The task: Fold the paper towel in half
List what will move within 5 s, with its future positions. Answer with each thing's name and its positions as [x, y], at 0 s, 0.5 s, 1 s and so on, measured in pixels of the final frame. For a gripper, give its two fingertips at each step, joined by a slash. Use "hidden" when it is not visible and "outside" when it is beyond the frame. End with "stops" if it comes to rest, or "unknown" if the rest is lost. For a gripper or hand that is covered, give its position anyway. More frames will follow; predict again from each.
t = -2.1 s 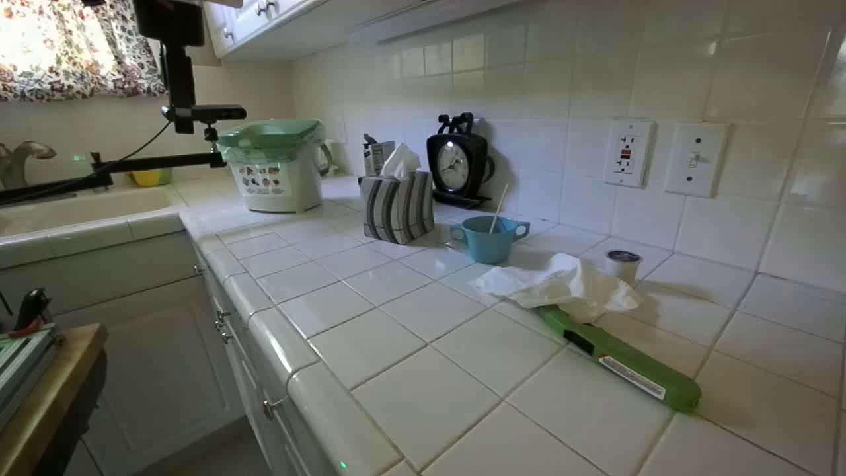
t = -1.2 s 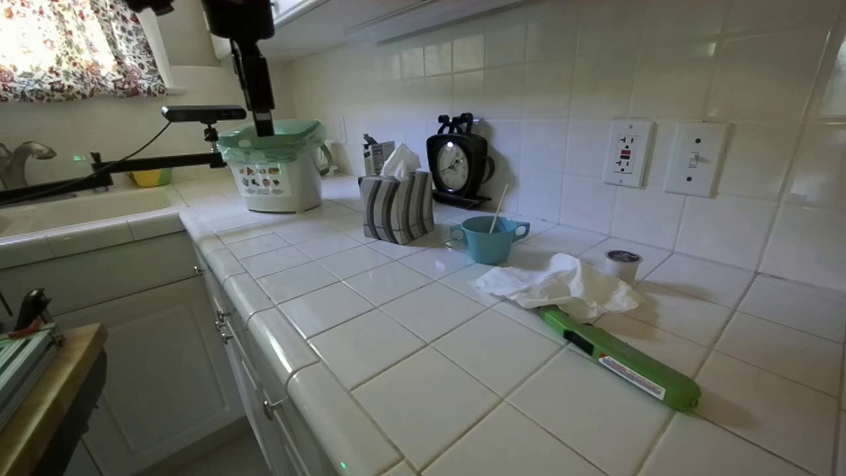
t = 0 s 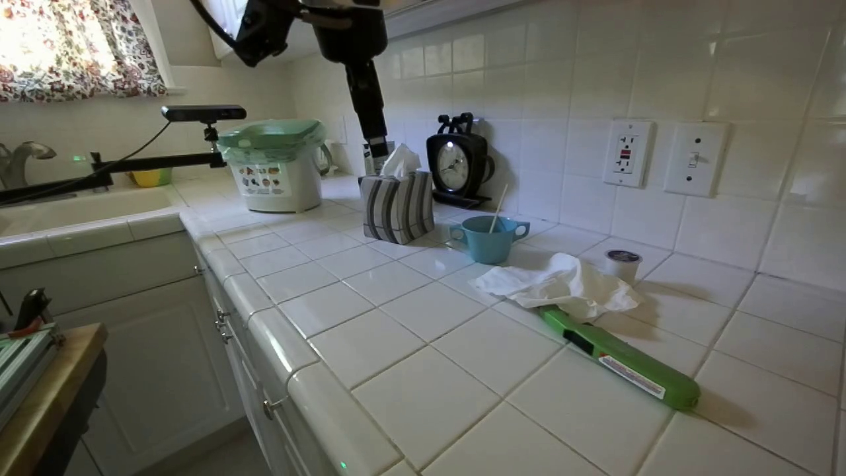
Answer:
gripper: [381, 156]/[372, 122] [439, 196]/[429, 157] [515, 205]/[495, 163] [541, 250]/[520, 201] [564, 287]/[542, 234] [585, 298]/[558, 242] [593, 318]/[565, 260] [603, 319]/[573, 262] [604, 317]/[587, 283] [599, 303]/[594, 293] [608, 299]/[608, 298]

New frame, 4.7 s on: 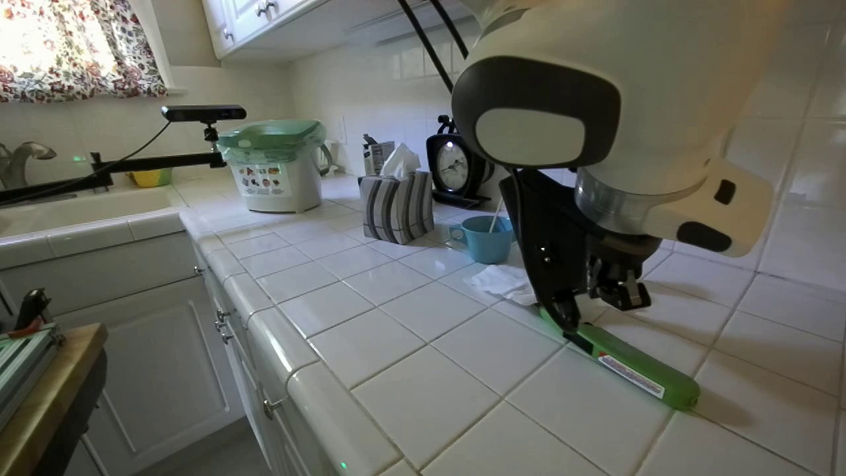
white paper towel: [556, 284] [560, 283] [558, 281] [545, 271] [525, 263] [504, 262] [488, 263] [479, 266] [471, 268] [476, 269] [480, 270]
gripper: [596, 298]/[596, 297] [621, 287]/[621, 287] [607, 264]/[606, 264] [577, 245]/[576, 245] [523, 245]/[523, 245] [495, 240]/[495, 240] [473, 245]/[472, 245] [454, 256]/[454, 256] [436, 271]/[436, 271] [428, 276]/[427, 276] [439, 284]/[424, 281]

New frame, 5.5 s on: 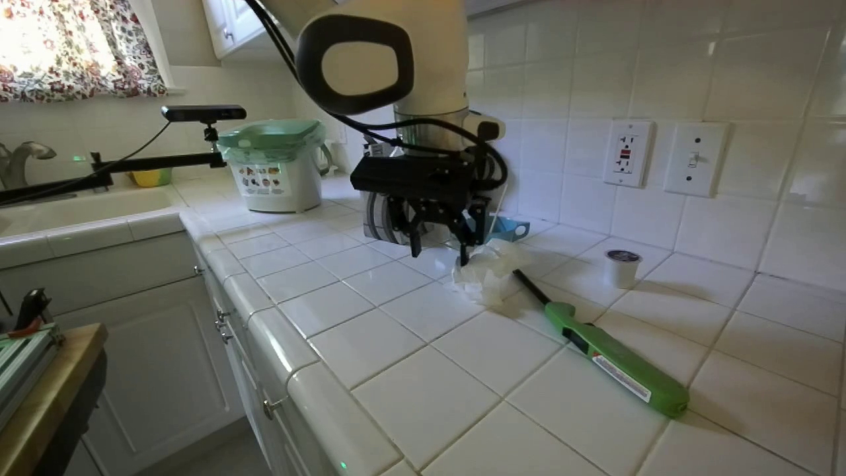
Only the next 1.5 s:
gripper: [464, 264]/[420, 257] [471, 242]/[417, 233] [445, 226]/[403, 213] [425, 185]/[402, 180]

